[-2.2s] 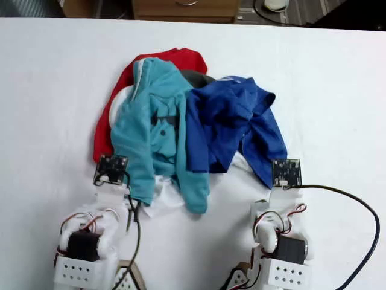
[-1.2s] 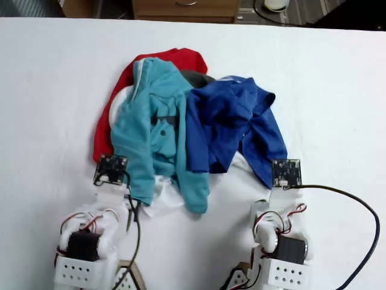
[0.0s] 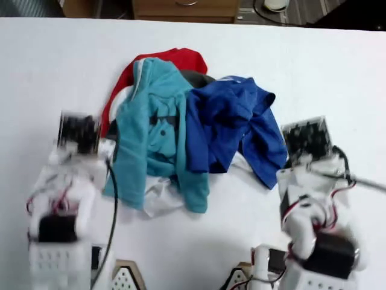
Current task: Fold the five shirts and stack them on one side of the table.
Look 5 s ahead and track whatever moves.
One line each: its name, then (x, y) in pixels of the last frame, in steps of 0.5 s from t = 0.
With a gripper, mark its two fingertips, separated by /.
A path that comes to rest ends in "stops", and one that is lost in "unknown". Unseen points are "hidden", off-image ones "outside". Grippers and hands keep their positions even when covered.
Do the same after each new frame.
red shirt: (148, 100) (148, 100) (148, 100) (145, 99) (130, 94) (124, 97) (124, 98) (124, 98) (121, 99) (118, 100) (115, 101)
teal shirt: (157, 135) (157, 135) (156, 138) (133, 139) (28, 139) (2, 139) (1, 137) (1, 135) hidden hidden hidden
blue shirt: (234, 126) (234, 126) (233, 126) (210, 128) (104, 141) (67, 168) (62, 176) (60, 179) (47, 177) (32, 174) (16, 171)
dark grey shirt: (185, 97) (185, 97) (184, 98) (167, 100) (91, 106) (42, 114) (32, 115) (31, 115) (27, 115) (22, 116) (17, 117)
white shirt: (173, 155) (173, 155) (173, 155) (156, 157) (75, 169) (21, 149) (11, 144) (10, 144) hidden hidden hidden
left gripper: (113, 123)/(98, 127) (148, 120)/(127, 110) (157, 128)/(138, 116) (152, 132)/(145, 127) outside outside outside (109, 172)/(76, 169) outside outside outside
right gripper: (288, 162)/(296, 160) (294, 165)/(301, 163) (293, 168)/(301, 166) (293, 169)/(300, 167) (293, 169)/(300, 167) (293, 169)/(300, 167) (293, 169)/(300, 167) (293, 169)/(300, 167) (272, 159)/(279, 156) (245, 147)/(252, 143) (218, 135)/(225, 130)

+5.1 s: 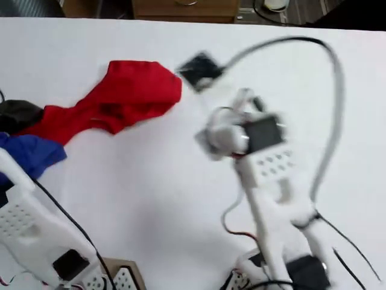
red shirt: (115, 101) (115, 101) (115, 101) (115, 101) (115, 101) (115, 101) (115, 101) (114, 102) (111, 104) (118, 105) (137, 105)
left gripper: outside outside (30, 153)/(12, 155) (40, 167)/(22, 168) (43, 173)/(26, 173) (43, 173)/(26, 173) (43, 173)/(26, 173) (43, 173)/(26, 173) (43, 173)/(26, 173) (43, 173)/(26, 173) (52, 161)/(34, 162)
right gripper: (212, 133)/(220, 127) (181, 125)/(188, 119) (149, 116)/(157, 110) (135, 118)/(144, 111) (132, 118)/(143, 108) (131, 120)/(149, 103) (127, 122)/(155, 89) (126, 126)/(146, 96) (129, 123)/(137, 112) (149, 113)/(156, 108) (177, 102)/(184, 98)

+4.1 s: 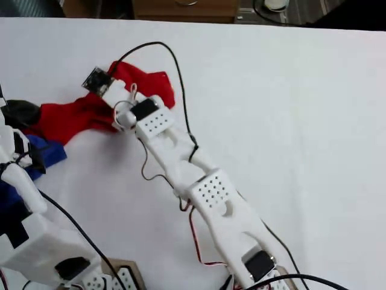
red shirt: (111, 105) (120, 105) (145, 105) (192, 118) (214, 135) (215, 147) (214, 147) (212, 143) (199, 128) (186, 113) (182, 108)
left gripper: (43, 173)/(26, 173) (43, 173)/(26, 173) (57, 156)/(38, 156) (89, 133)/(70, 130) (99, 129)/(81, 125) (102, 143)/(83, 138) (64, 153)/(47, 152) (30, 159)/(14, 161) (48, 154)/(32, 156) (66, 150)/(50, 151) (74, 147)/(57, 148)
right gripper: (129, 122)/(136, 115) (155, 111)/(161, 106) (184, 99)/(190, 95) (212, 96)/(220, 92) (235, 114)/(247, 110) (212, 129)/(229, 120) (182, 145)/(194, 136) (160, 151)/(167, 143) (172, 115)/(180, 108) (184, 79)/(193, 73) (196, 63)/(206, 58)

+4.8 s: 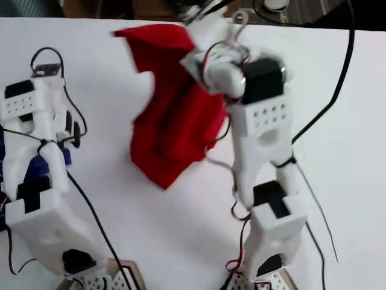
red shirt: (178, 104) (187, 115) (196, 126) (203, 132) (207, 130) (210, 129) (197, 126) (189, 129) (191, 133) stops
left gripper: (77, 147)/(60, 147) (69, 148)/(52, 149) (60, 149)/(44, 150) (49, 153)/(33, 154) (31, 159)/(19, 161) (14, 166)/(6, 169) (9, 169)/(0, 172) (14, 165)/(2, 168) (17, 162)/(3, 166) (11, 165)/(1, 169) outside
right gripper: (192, 57)/(201, 51) (203, 73)/(214, 68) (215, 89)/(227, 84) (212, 104)/(224, 99) (189, 115)/(199, 109) (166, 127)/(174, 120) (146, 112)/(153, 105) (161, 114)/(172, 105) (184, 125)/(196, 116) (169, 147)/(181, 135) (164, 176)/(173, 162)

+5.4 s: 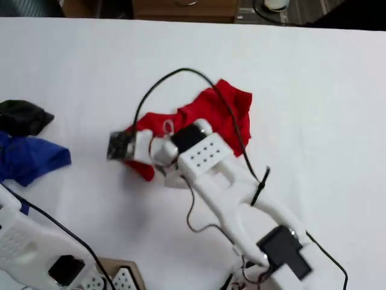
red shirt: (192, 133) (192, 133) (195, 133) (209, 131) stops
left gripper: outside outside outside (16, 179)/(2, 182) (19, 168)/(4, 172) (23, 161)/(7, 164) (25, 159)/(9, 163) (25, 159)/(9, 163) (34, 155)/(17, 158) (36, 154)/(19, 156) (36, 154)/(20, 156)
right gripper: (175, 176)/(182, 161) (167, 173)/(171, 164) (183, 155)/(189, 148) (247, 139)/(255, 133) (228, 155)/(236, 148) (226, 163)/(233, 156) (239, 140)/(253, 130) (239, 128)/(259, 119) (242, 125)/(264, 120) (237, 142)/(260, 137) (234, 147)/(257, 142)

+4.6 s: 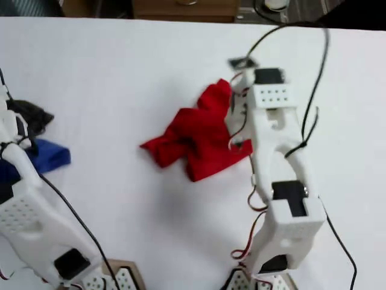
red shirt: (209, 130) (209, 130) (209, 130) (209, 130) (209, 130) (210, 130) (212, 129) (214, 128) (219, 128) (226, 127) (231, 126)
left gripper: (36, 154)/(19, 156) (36, 154)/(20, 156) (37, 154)/(20, 156) (37, 154)/(20, 156) (37, 154)/(20, 156) (39, 153)/(22, 156) (48, 149)/(31, 151) (57, 145)/(40, 147) (83, 146)/(67, 145) (119, 150)/(106, 143) (149, 156)/(138, 143)
right gripper: (235, 147)/(259, 142) (234, 147)/(256, 142) (232, 146)/(253, 142) (236, 148)/(252, 144) (240, 149)/(251, 146) (244, 147)/(252, 144) (251, 129)/(259, 126) (257, 111)/(266, 108) (272, 103)/(279, 102) (291, 104)/(298, 105) (306, 104)/(312, 106)

